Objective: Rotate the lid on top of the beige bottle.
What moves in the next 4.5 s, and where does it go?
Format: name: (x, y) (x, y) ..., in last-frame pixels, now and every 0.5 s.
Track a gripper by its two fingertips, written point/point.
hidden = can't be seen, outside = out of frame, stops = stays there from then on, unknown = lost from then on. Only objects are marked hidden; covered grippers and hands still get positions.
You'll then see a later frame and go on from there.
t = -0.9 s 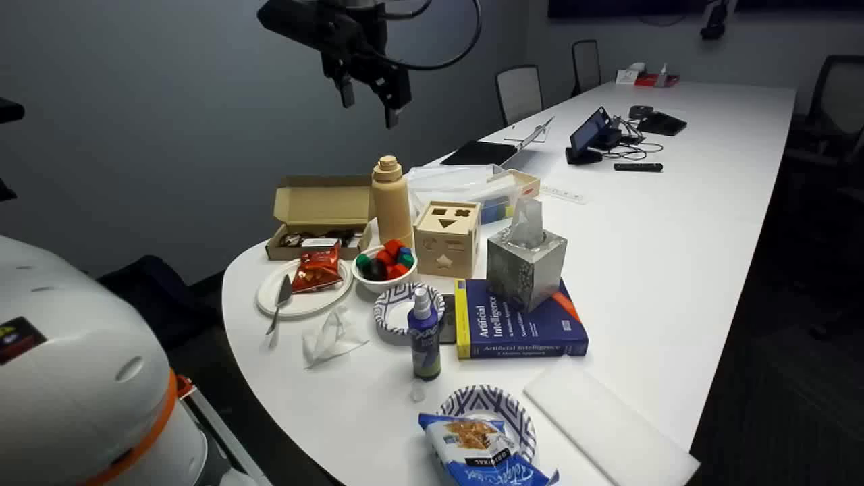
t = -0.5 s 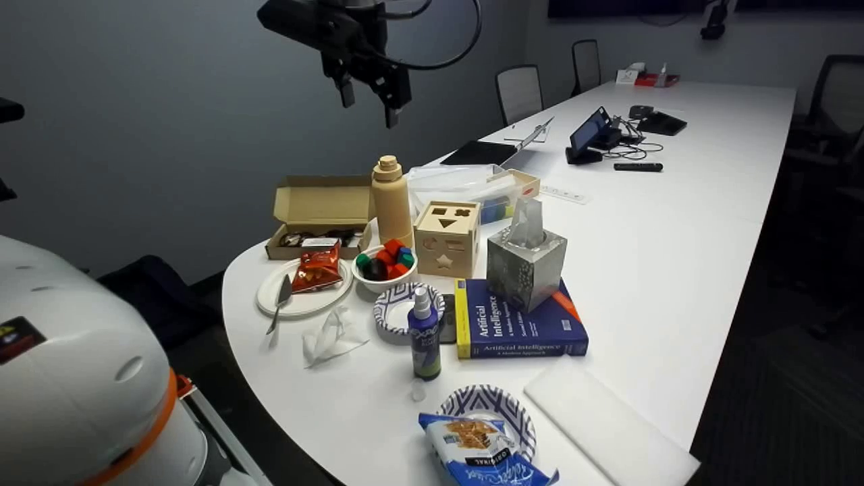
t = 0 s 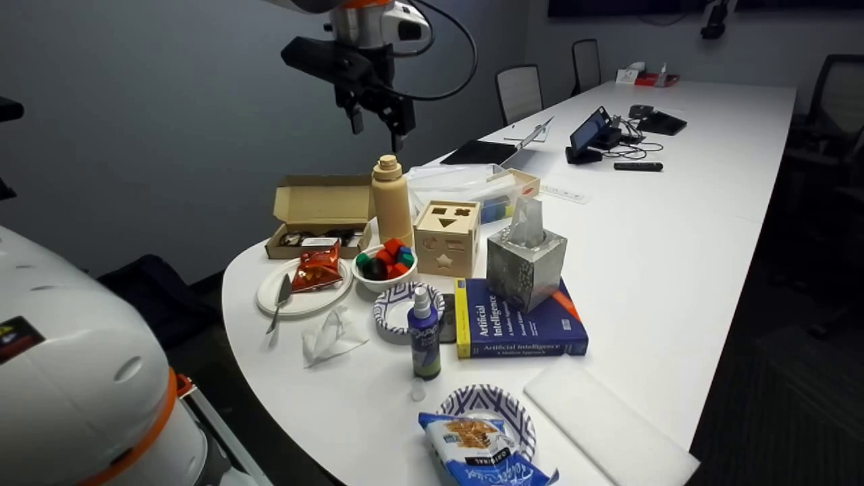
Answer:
gripper: (398, 151)/(360, 135) (392, 162)/(359, 156) (388, 144)/(356, 143) (391, 149)/(360, 150) (397, 153)/(367, 154) (406, 157)/(377, 158) (401, 161)/(386, 162) stops

